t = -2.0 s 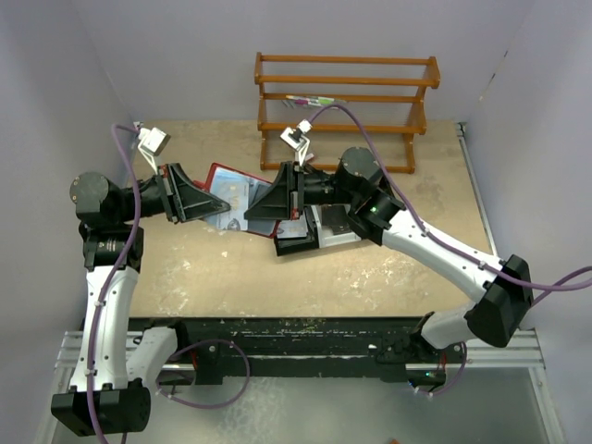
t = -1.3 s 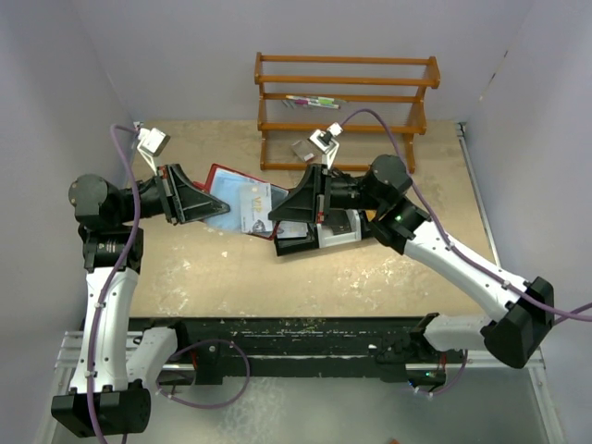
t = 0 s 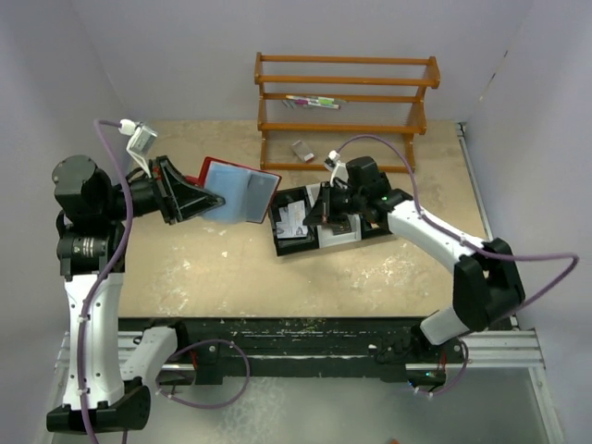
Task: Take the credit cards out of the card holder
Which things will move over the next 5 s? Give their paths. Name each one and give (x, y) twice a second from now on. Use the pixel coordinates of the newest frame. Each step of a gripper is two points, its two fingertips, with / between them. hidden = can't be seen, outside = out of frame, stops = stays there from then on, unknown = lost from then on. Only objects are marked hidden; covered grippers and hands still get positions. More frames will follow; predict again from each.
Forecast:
red card holder with blue sleeves: (238, 191) (242, 198) (246, 205) (247, 207) (247, 208) (247, 208) (248, 209) (248, 209) (247, 207) (240, 201) (246, 205)
black credit card: (260, 198) (264, 208) (268, 216) (268, 218) (268, 219) (269, 220) (269, 220) (269, 220) (269, 219) (264, 205) (269, 216)
robot's left gripper: (224, 196)/(224, 197) (226, 203)/(225, 203) (226, 210)/(225, 211) stops
robot's right gripper: (303, 222)/(304, 222) (294, 221)/(294, 221) (289, 221)/(299, 220) (290, 223)/(300, 208) (300, 245)/(293, 226) (291, 230)/(286, 213) (287, 220)/(285, 217) (286, 218)/(286, 217) (286, 214)/(286, 214) (274, 196)/(276, 192) (275, 207)/(275, 194)

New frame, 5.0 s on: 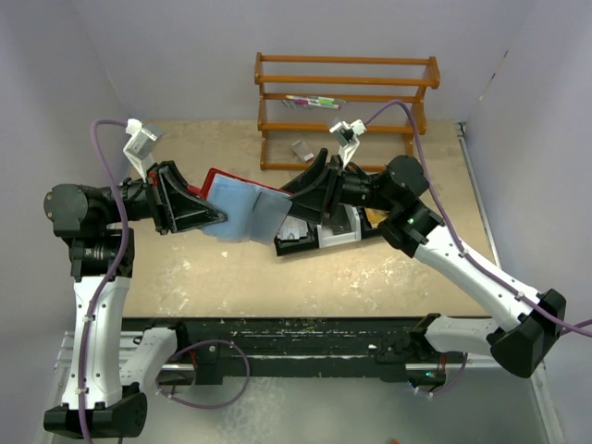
red card holder with blue sleeves: (245, 205) (258, 205) (271, 204) (280, 208) (273, 216) (249, 223) (243, 221) (248, 216) (249, 216) (253, 223) (252, 226)
black credit card: (269, 216) hidden hidden hidden hidden (249, 234) (260, 230) (265, 223) (266, 224) (269, 235) (268, 238)
robot's left gripper: (227, 211)/(226, 213) (229, 210)/(228, 212) (211, 193)/(228, 214) (210, 200)/(228, 221) (212, 204)/(230, 225) (212, 205)/(233, 226) (226, 211)/(237, 235) (234, 218)/(234, 220) (232, 218)/(233, 219) (234, 227)/(234, 228) (234, 230)/(234, 230)
robot's right gripper: (275, 206)/(275, 193) (264, 210)/(264, 209) (268, 179)/(269, 179) (281, 199)/(281, 199) (280, 211)/(280, 210) (243, 216)/(244, 215) (256, 225)/(256, 224) (262, 214)/(262, 213) (276, 214)/(285, 194) (262, 205)/(261, 175) (237, 224)/(235, 216)

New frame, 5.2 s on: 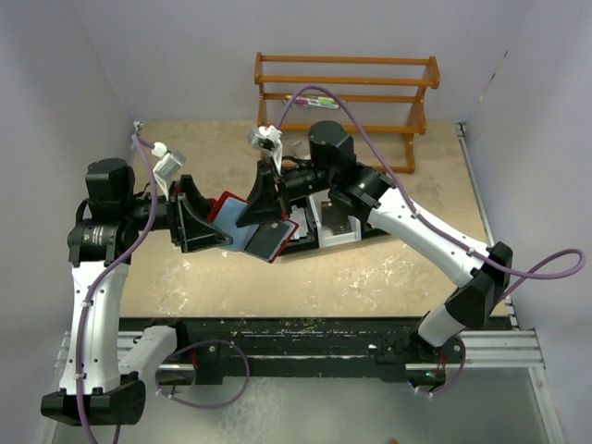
red card holder with blue sleeves: (252, 227) (262, 188) (252, 180) (242, 186) (244, 195) (248, 195) (248, 194) (245, 189) (241, 196) (242, 206) (246, 214)
black credit card: (267, 239) (270, 210) (254, 203) (242, 210) (243, 217) (245, 216) (245, 215) (243, 211) (238, 215) (237, 224) (241, 233)
robot's left gripper: (233, 221)/(233, 237) (227, 211)/(235, 233) (231, 207)/(233, 223) (233, 214)/(233, 219) (233, 214)/(234, 220) (235, 221)/(235, 226) (236, 222)/(236, 225) (236, 222)/(236, 222) (227, 214)/(228, 214) (229, 230)/(229, 230) (232, 237)/(232, 237)
robot's right gripper: (236, 221)/(236, 220) (260, 174)/(260, 174) (254, 162)/(254, 162) (248, 164)/(248, 163) (249, 180)/(249, 180) (254, 176)/(254, 176) (252, 178)/(252, 178) (253, 182)/(253, 183) (294, 196)/(306, 197) (244, 239)/(251, 226) (252, 234)/(253, 220)

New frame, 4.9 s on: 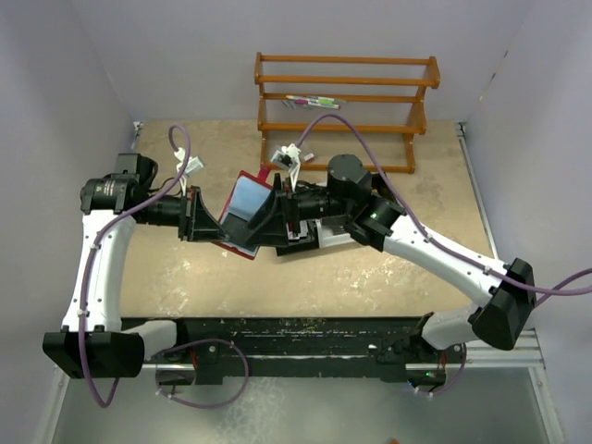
robot's right gripper: (246, 240)/(247, 225) (252, 234)/(253, 223) (248, 226)/(248, 226) (247, 229)/(247, 228) (250, 227)/(249, 227) (250, 222)/(249, 221) (249, 219)/(249, 218) stops

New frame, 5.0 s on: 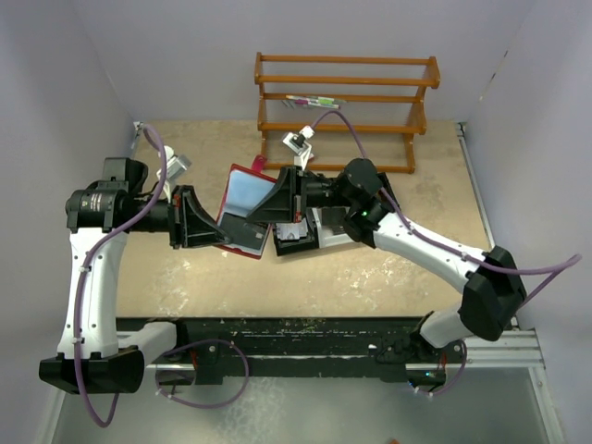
red card holder with blue sleeves: (247, 211) (249, 205) (244, 204) (240, 202) (244, 211) (231, 216) (219, 229) (215, 248) (212, 251) (212, 251) (213, 255)
black credit card: (242, 231) (244, 227) (279, 198) (315, 169) (348, 187) (344, 193) (335, 201) (333, 213) stops
robot's left gripper: (232, 237)/(232, 238) (233, 233)/(233, 234) (233, 234)/(232, 235) (225, 227)/(226, 228) (221, 233)/(221, 234) (214, 226)/(215, 227) (197, 229)/(198, 230) (194, 227)/(210, 247) (169, 188)/(201, 204) (169, 209)/(201, 217) (174, 225)/(205, 229)
robot's right gripper: (248, 216)/(248, 216) (251, 209)/(251, 209) (269, 190)/(269, 190) (324, 156)/(324, 156) (359, 180)/(359, 180) (352, 191)/(352, 191) (338, 193)/(338, 193) (339, 199)/(349, 203) (363, 179)/(391, 192) (416, 199)/(449, 215) (444, 205)/(474, 229)

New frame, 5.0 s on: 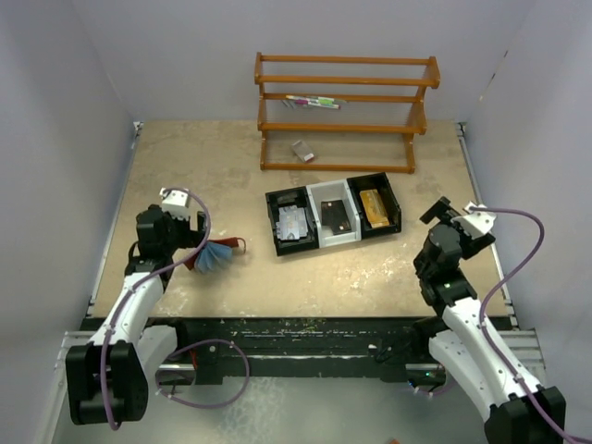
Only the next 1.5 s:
red card holder with blue sleeves: (213, 253) (222, 276) (225, 282) (225, 282)
robot's left gripper: (174, 223)/(205, 228) (168, 234)/(200, 235) (169, 237)/(201, 239) (173, 238)/(205, 242)
robot's right gripper: (444, 204)/(474, 227) (433, 213)/(465, 231) (419, 221)/(453, 233) (404, 226)/(439, 231)

